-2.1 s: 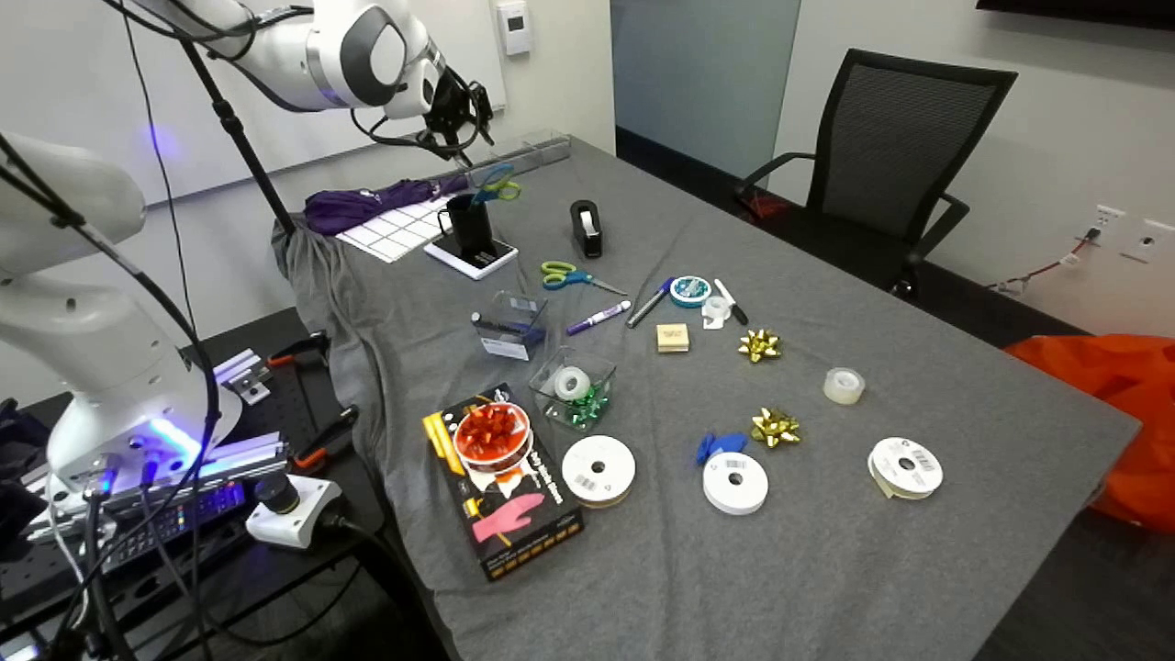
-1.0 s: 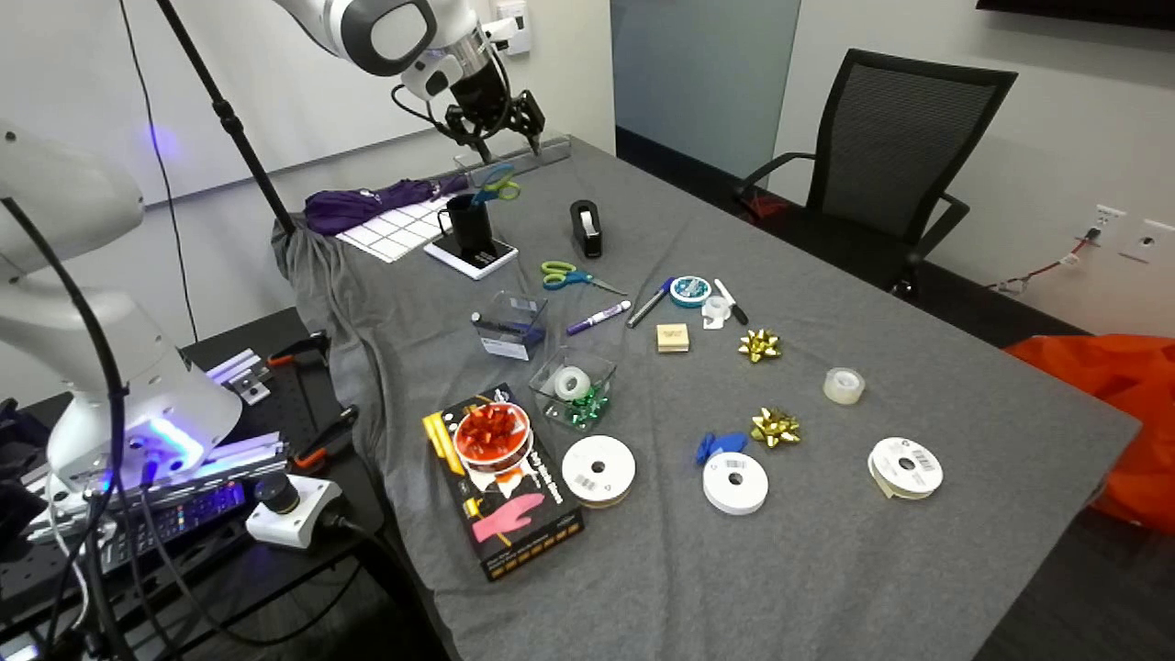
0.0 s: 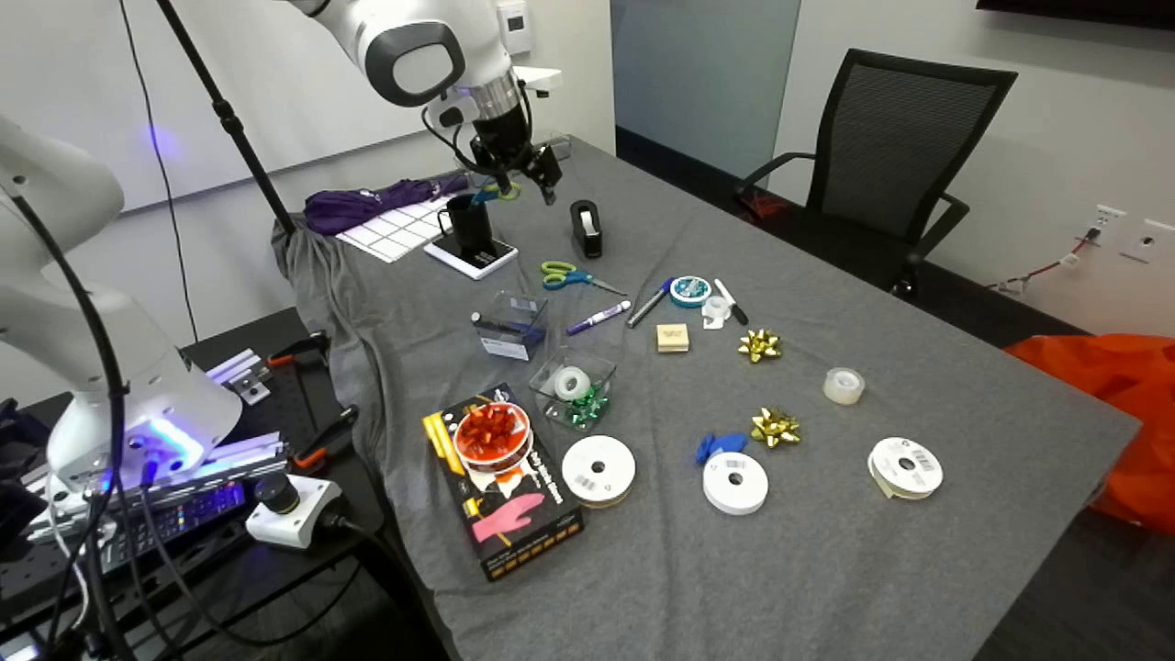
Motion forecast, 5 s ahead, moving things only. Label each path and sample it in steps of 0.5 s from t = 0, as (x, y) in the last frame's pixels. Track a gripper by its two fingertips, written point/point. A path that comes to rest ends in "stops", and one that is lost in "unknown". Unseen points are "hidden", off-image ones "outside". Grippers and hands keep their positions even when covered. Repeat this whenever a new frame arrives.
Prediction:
gripper: (510, 191)/(551, 198) (536, 221)/(576, 231) (534, 220)/(572, 231) (567, 249)/(600, 269) (558, 248)/(587, 269) (566, 256)/(594, 276) (575, 270)/(604, 293) (591, 285)/(619, 309) (587, 288)/(616, 310) (586, 297)/(614, 319) (585, 300)/(613, 322)

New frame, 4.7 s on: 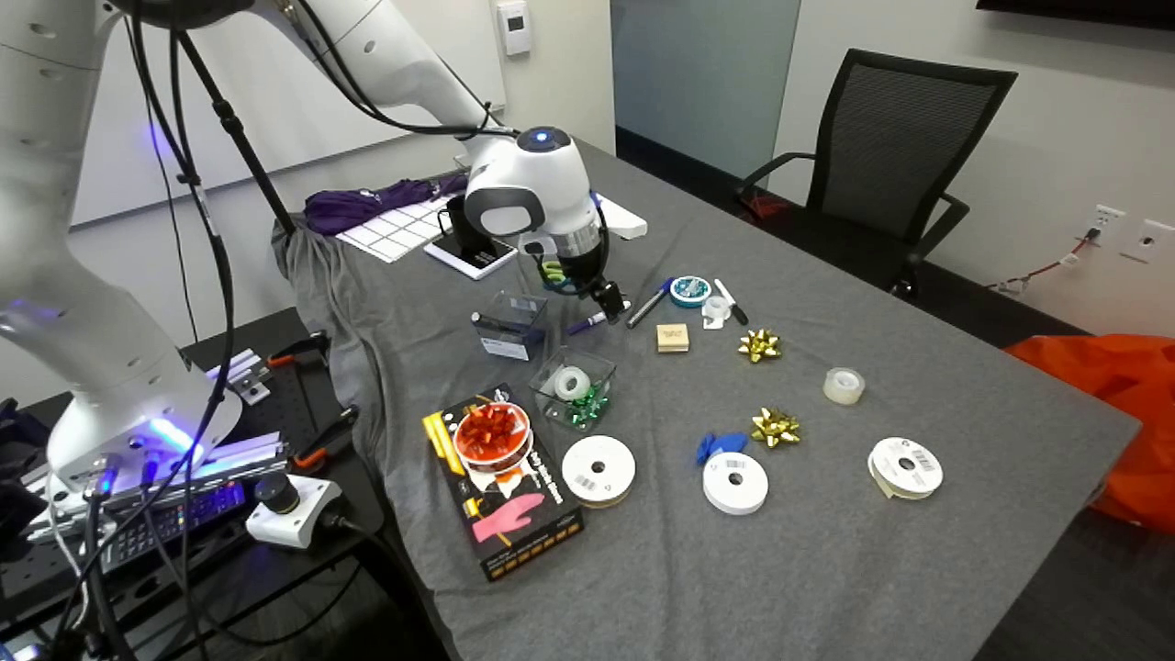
purple and white marker: (599, 318) (599, 318) (599, 318) (600, 319) (600, 319) (600, 318) (600, 308) (599, 289) (578, 280) (548, 276) (526, 280)
gripper: (585, 299)/(614, 321) (585, 303)/(613, 324) (589, 315)/(607, 329) (599, 319)/(604, 324) (593, 313)/(611, 328) (588, 306)/(612, 325) (596, 314)/(605, 322) (599, 302)/(604, 306) (589, 254)/(593, 258) (562, 268)/(566, 273) (505, 267)/(509, 272)

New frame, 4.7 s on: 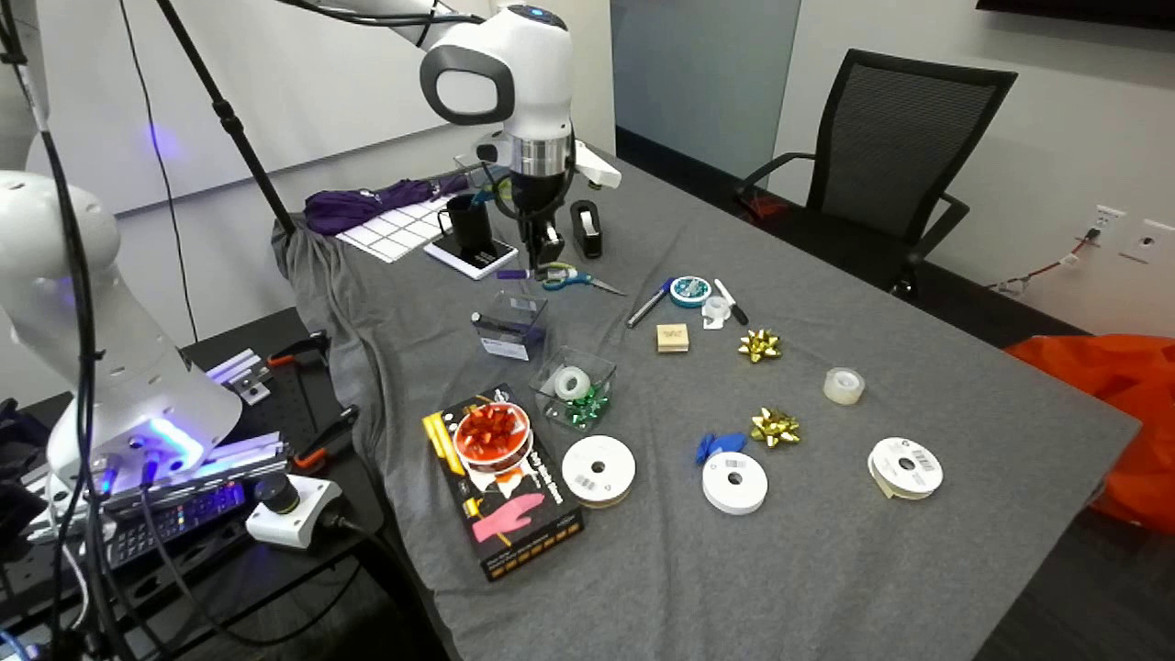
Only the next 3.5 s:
purple and white marker: (534, 274) (518, 285) (503, 297) (494, 307) (501, 313) (508, 319) stops
gripper: (539, 274)/(543, 278) (490, 268)/(493, 273) (492, 295)/(495, 299) (492, 307)/(495, 311) (499, 293)/(509, 307) (522, 247)/(541, 267) (541, 218)/(565, 242) (546, 215)/(577, 237)

